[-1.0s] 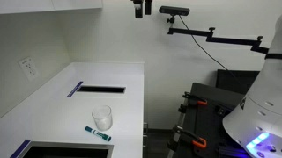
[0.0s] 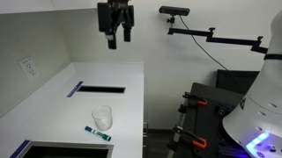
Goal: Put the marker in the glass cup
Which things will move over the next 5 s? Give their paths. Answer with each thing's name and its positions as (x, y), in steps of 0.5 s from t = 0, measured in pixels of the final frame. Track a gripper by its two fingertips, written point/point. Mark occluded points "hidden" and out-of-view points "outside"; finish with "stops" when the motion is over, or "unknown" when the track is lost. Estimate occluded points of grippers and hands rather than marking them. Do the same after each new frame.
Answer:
green and white marker: (98, 134) (98, 134) (98, 134) (98, 134) (98, 134) (98, 134) (98, 134) (98, 134) (98, 135) (95, 136) (85, 131)
gripper: (126, 42)/(112, 48) (97, 88)/(82, 105) (84, 106)/(75, 125) (84, 106)/(76, 126) (85, 109)/(78, 127) (85, 119)/(78, 137) (86, 121)/(78, 139) (90, 122)/(82, 137) (87, 128)/(83, 134) (83, 131)/(81, 135) (73, 126)/(70, 130)

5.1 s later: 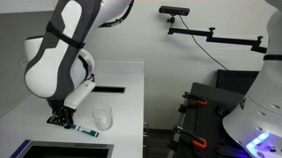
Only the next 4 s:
green and white marker: (83, 130) (81, 124) (80, 118) (82, 112) (86, 107) (91, 104) (95, 105) (98, 109) (102, 115)
gripper: (71, 123)/(68, 127) (68, 116)/(65, 120) (69, 107)/(66, 110) (68, 96)/(65, 99) (68, 84)/(65, 87) (79, 90)/(77, 93) (87, 94)/(84, 96) (90, 94)/(85, 100) (99, 92)/(88, 104)

